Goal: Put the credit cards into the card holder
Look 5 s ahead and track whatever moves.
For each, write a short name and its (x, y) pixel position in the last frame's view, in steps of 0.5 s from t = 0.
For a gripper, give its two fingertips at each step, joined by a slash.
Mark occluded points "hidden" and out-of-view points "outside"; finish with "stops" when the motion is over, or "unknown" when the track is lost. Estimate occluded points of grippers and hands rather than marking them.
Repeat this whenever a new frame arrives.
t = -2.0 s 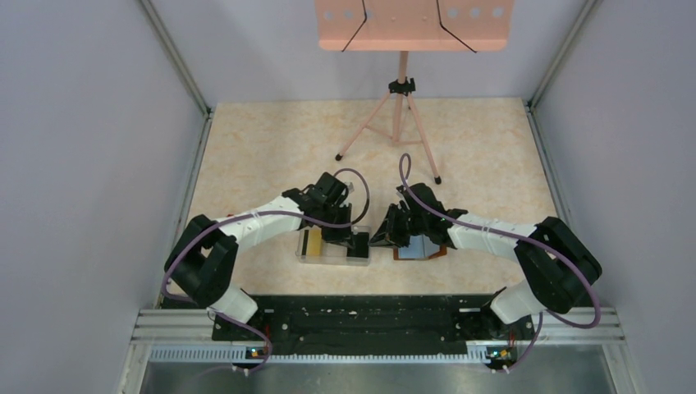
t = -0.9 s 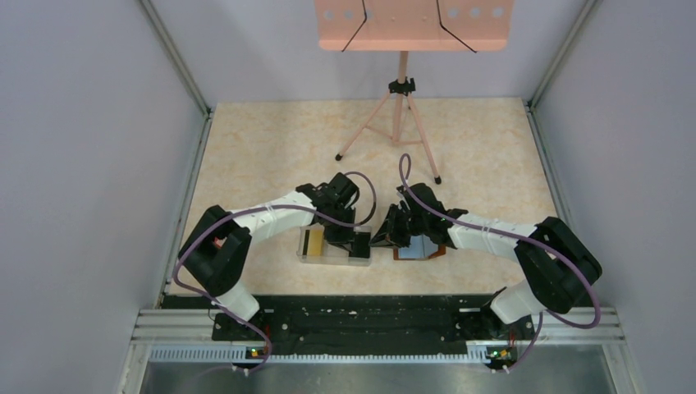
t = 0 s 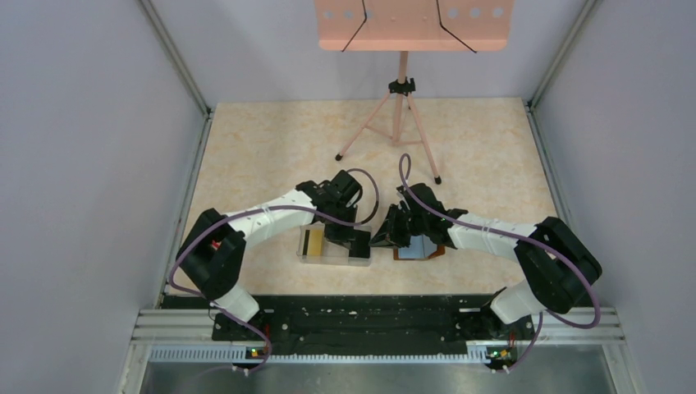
robot's left gripper: (351, 246)/(352, 246) (352, 243)/(355, 244) (351, 244)/(354, 245) (363, 239)/(365, 239) (356, 245)/(363, 245) (340, 232)/(350, 231) (333, 243)/(343, 241) (332, 247)/(342, 244) (334, 249)/(343, 246) (338, 249)/(345, 247) (345, 248)/(345, 248)
robot's right gripper: (369, 243)/(370, 244) (369, 244)/(369, 244) (368, 244)/(369, 244) (368, 244)/(369, 244) (368, 244)/(369, 244) (381, 230)/(385, 231) (366, 227)/(366, 227) (354, 242)/(354, 242) (364, 245)/(364, 245) stops

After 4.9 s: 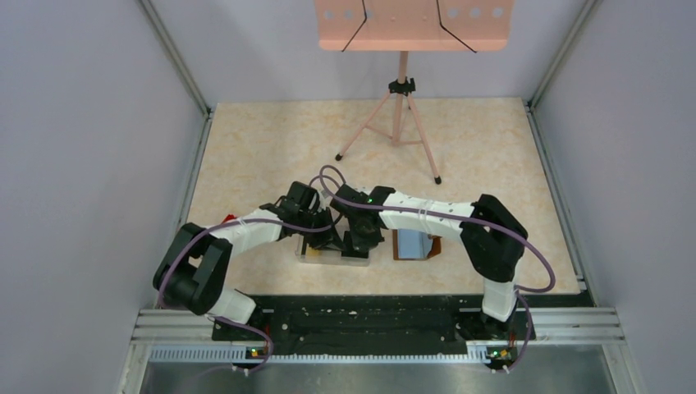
black credit card: (356, 245) (355, 244) (353, 239) (348, 229) (365, 225) (380, 222) (387, 220) (399, 220) (410, 223) (420, 233) (428, 241)
robot's left gripper: (345, 248)/(345, 248) (346, 244)/(347, 244) (350, 247)/(350, 247) (343, 232)/(343, 232) (371, 230)/(371, 230) (380, 227)/(380, 227) (382, 226)/(382, 226) (379, 228)/(385, 226) (390, 236)/(399, 236) (390, 249)/(394, 250) (391, 250)/(393, 250)
robot's right gripper: (363, 250)/(363, 250) (362, 250)/(362, 250) (361, 250)/(361, 250) (363, 228)/(372, 227) (386, 232)/(402, 237) (383, 227)/(388, 230) (383, 225)/(385, 226) (388, 223)/(388, 223) (421, 233)/(421, 233) (434, 239)/(434, 239) (428, 243)/(428, 243)

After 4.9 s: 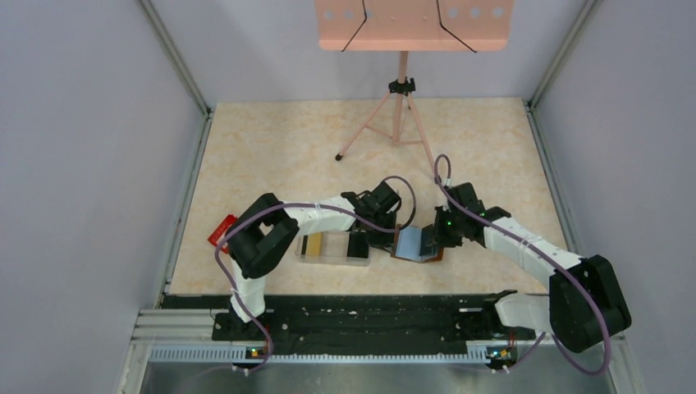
black credit card: (428, 241) (424, 242) (421, 245) (419, 249) stops
robot's left gripper: (391, 250)/(393, 250) (389, 252)/(389, 252) (386, 256)/(386, 256) (383, 260)/(383, 260) (380, 262)/(380, 262) (378, 263)/(378, 263) (379, 262)/(379, 262) (377, 253)/(384, 254) stops
robot's right gripper: (429, 243)/(429, 243) (424, 244)/(424, 244) (422, 248)/(422, 248) (421, 254)/(421, 254) (417, 254)/(417, 254) (415, 253)/(415, 253) (419, 248)/(419, 248) (413, 249)/(413, 249) stops

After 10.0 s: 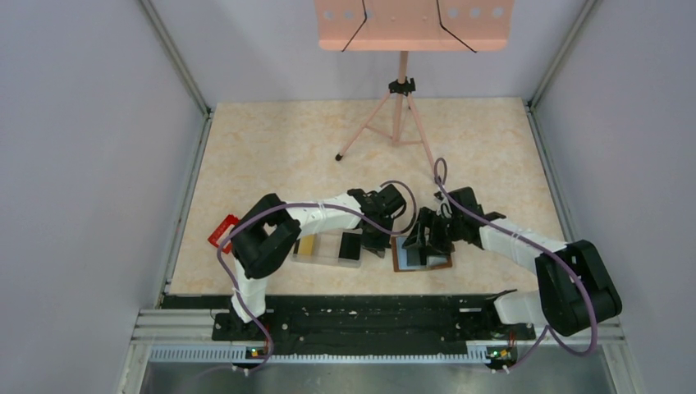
black credit card: (416, 254) (421, 257) (421, 257) (422, 256) (408, 256) (399, 259) (399, 258) (400, 256) (394, 255) (404, 254) (405, 255)
brown card holder with blue sleeves: (422, 253) (425, 255) (425, 256) (426, 255) (417, 256) (409, 259) (409, 258) (407, 257) (395, 255) stops
robot's left gripper: (383, 255)/(383, 255) (388, 253)/(388, 253) (389, 252)/(393, 252) (390, 253)/(393, 253) (395, 250)/(395, 250) (387, 249)/(395, 249) (386, 255)/(396, 254) (394, 252)/(395, 252) (389, 247)/(389, 247) (399, 248)/(406, 248) (411, 251)/(420, 251)
robot's right gripper: (404, 247)/(420, 253) (405, 249)/(425, 255) (408, 250)/(429, 255) (410, 251)/(430, 255) (402, 252)/(411, 254) (405, 256)/(413, 258) (409, 260)/(410, 260) (408, 260)/(408, 260) (406, 253)/(412, 255) (417, 256)/(423, 258) (421, 249)/(429, 251)

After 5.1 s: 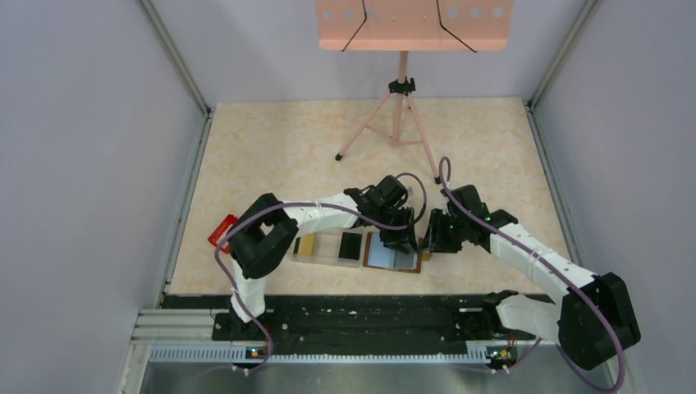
robot's left gripper: (409, 252)/(418, 251) (373, 224)/(381, 222) (326, 240)/(336, 237) (338, 250)/(344, 249) (347, 245)/(347, 245) (346, 247)/(349, 247) (347, 245)/(347, 245) (351, 242)/(353, 242) (355, 244)/(356, 244) stops
robot's right gripper: (421, 248)/(429, 249) (401, 243)/(414, 245) (364, 246)/(381, 247) (354, 250)/(368, 251) (354, 250)/(367, 251) (354, 250)/(367, 251) (354, 251)/(367, 252) (355, 251)/(367, 251) (357, 252)/(370, 253) (357, 250)/(370, 251) (361, 242)/(374, 243)

